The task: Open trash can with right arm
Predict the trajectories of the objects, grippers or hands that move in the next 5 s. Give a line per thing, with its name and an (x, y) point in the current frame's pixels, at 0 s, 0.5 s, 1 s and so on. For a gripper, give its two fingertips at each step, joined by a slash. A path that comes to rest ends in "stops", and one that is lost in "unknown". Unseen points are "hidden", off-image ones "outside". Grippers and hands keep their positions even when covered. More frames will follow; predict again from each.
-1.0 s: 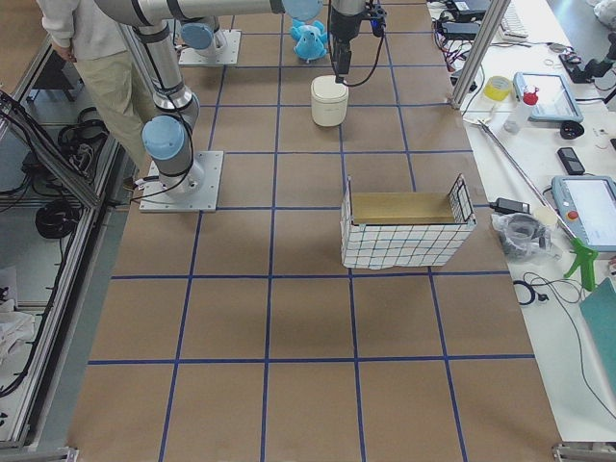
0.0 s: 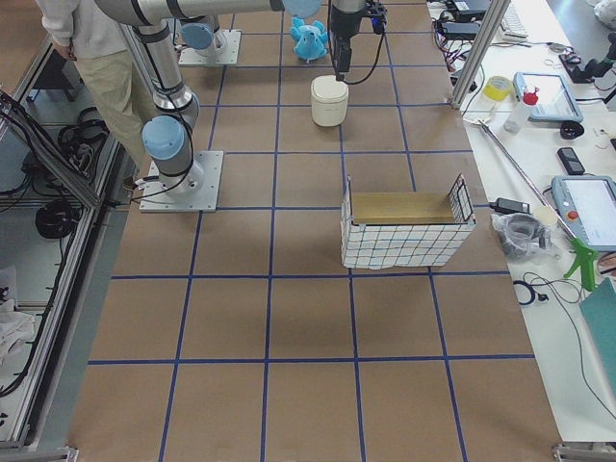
robot gripper: (340, 81)/(340, 79) (342, 73)/(342, 71) (333, 67)/(333, 65) (323, 61)/(323, 59) (324, 65)/(324, 63) (329, 75)/(329, 73) (334, 84)/(334, 82) (331, 85)/(331, 84) (327, 86)/(327, 84) stops

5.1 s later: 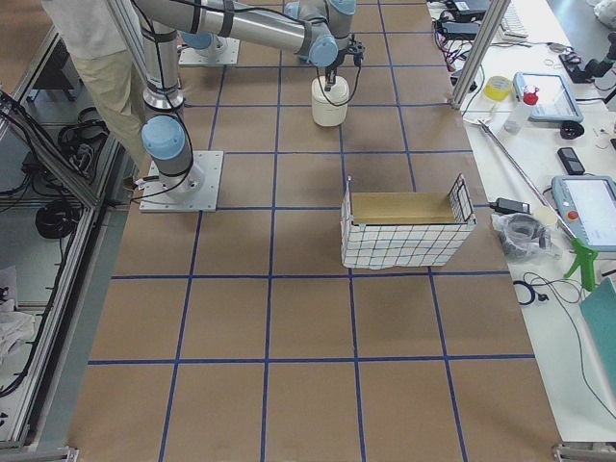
robot gripper: (327, 90)/(327, 89) (329, 86)/(329, 85) (331, 82)/(331, 80) (340, 74)/(340, 72) (350, 65)/(350, 64) (359, 64)/(359, 62) (370, 79)/(370, 77) (369, 82)/(369, 80) (367, 85)/(367, 83) (362, 82)/(362, 80) (356, 76)/(356, 74)

